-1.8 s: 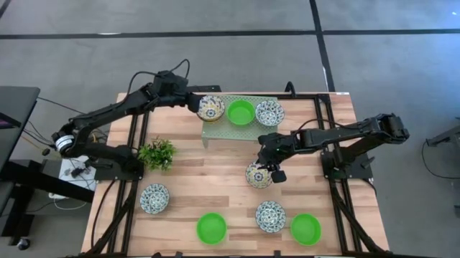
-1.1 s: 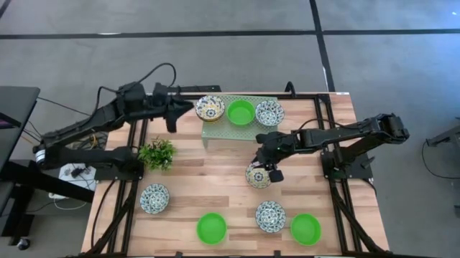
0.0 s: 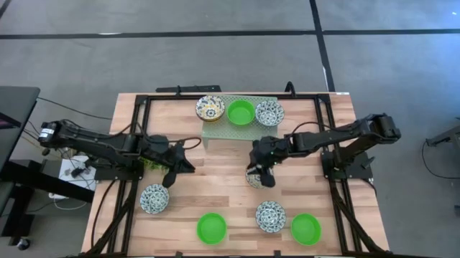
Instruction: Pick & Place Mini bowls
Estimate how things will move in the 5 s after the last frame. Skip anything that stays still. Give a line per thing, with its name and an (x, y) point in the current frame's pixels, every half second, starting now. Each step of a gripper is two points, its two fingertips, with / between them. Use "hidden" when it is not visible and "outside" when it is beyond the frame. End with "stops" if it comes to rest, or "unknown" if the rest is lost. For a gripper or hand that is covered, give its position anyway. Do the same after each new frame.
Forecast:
blue patterned bowl: (270, 216) (270, 216) (270, 216) (270, 216) (270, 216) (277, 212) (273, 219) (262, 198) (256, 137) (267, 106) (268, 113)
robot's right gripper: (248, 176)/(247, 172) (269, 206)/(270, 202) (277, 206)/(278, 202) (278, 202)/(279, 198) (277, 203)/(278, 200) (277, 209)/(278, 205) (273, 209)/(273, 208) (262, 190)/(262, 190) (261, 112)/(262, 111) (277, 100)/(277, 99) (278, 107)/(278, 107)

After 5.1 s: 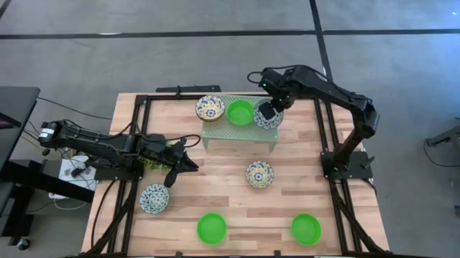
robot's left gripper: (198, 168)/(198, 170) (198, 168)/(198, 170) (199, 168)/(198, 170) (199, 168)/(198, 170) (199, 168)/(198, 170) (199, 168)/(198, 170) (199, 168)/(198, 170) (203, 175)/(201, 179) (215, 199)/(213, 204) (212, 213)/(211, 218) (214, 210)/(213, 215)
robot's right gripper: (277, 108)/(278, 108) (278, 108)/(280, 108) (278, 108)/(280, 107) (278, 109)/(280, 107) (278, 118)/(280, 116) (278, 146)/(280, 144) (273, 188)/(272, 184) (271, 194)/(270, 191) (265, 190)/(265, 187) (267, 192)/(266, 189) (263, 192)/(261, 189)

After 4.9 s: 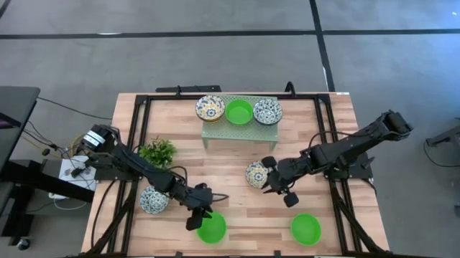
green plastic bowl: (211, 227) (211, 226) (211, 225) (205, 226) (222, 179) (232, 111) (235, 108) (237, 108) stops
robot's left gripper: (212, 212)/(211, 217) (212, 209)/(211, 214) (208, 209)/(208, 214) (208, 213)/(208, 213) (223, 164)/(223, 164) (224, 100)/(224, 100) (226, 96)/(226, 96) (228, 100)/(228, 100) (227, 100)/(229, 101) (227, 99)/(229, 101) (234, 112)/(236, 114)

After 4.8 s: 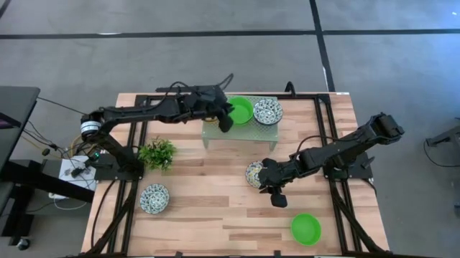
robot's left gripper: (232, 106)/(234, 109) (234, 110)/(234, 110) (236, 115)/(237, 115) (232, 116)/(232, 116) (237, 118)/(237, 118) (230, 131)/(230, 132) (209, 155)/(209, 159) (191, 182)/(190, 187) (169, 189)/(167, 196) (167, 187)/(165, 193) (162, 187)/(161, 191)
robot's right gripper: (260, 193)/(260, 190) (260, 193)/(260, 190) (258, 188)/(258, 185) (258, 189)/(258, 186) (258, 189)/(258, 186) (258, 188)/(257, 185) (250, 180)/(250, 177) stops

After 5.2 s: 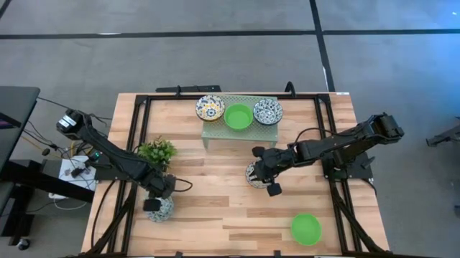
blue patterned bowl: (159, 206) (195, 188) (203, 173) (204, 171) (204, 171) (205, 171) (205, 170) (211, 170) (223, 171) (242, 145) (253, 130)
robot's left gripper: (163, 192)/(163, 192) (192, 177)/(192, 178) (197, 164)/(198, 164) (197, 163)/(197, 163) (197, 163)/(197, 163) (202, 161)/(203, 162) (203, 161)/(204, 162) stops
robot's right gripper: (250, 181)/(249, 178) (239, 179)/(237, 175) (233, 187)/(228, 179) (217, 183)/(212, 176) (215, 180)/(211, 175) (214, 178)/(213, 178) (212, 180)/(212, 179) (215, 180)/(215, 179) (223, 182)/(223, 181) (238, 164)/(238, 164) (263, 117)/(264, 116)

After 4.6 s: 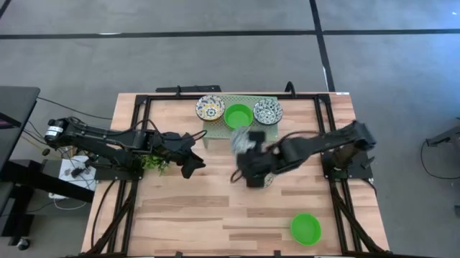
blue patterned bowl: (245, 141) (254, 128) (264, 115) (267, 110) stops
robot's left gripper: (203, 161)/(205, 165) (203, 161)/(205, 165) (203, 161)/(205, 165) (203, 161)/(206, 165) (204, 161)/(206, 165) (204, 161)/(206, 165) (204, 161)/(206, 165) (204, 161)/(206, 165) (204, 161)/(206, 165) (204, 161)/(206, 165) (205, 168)/(205, 175)
robot's right gripper: (243, 155)/(243, 155) (264, 115)/(264, 115) (263, 118)/(264, 117) (264, 123)/(264, 122) (263, 123)/(263, 121) (265, 122)/(266, 119) (265, 123)/(267, 116) (263, 121)/(265, 114) (262, 125)/(264, 119) (270, 141)/(271, 134) (276, 178)/(275, 171)

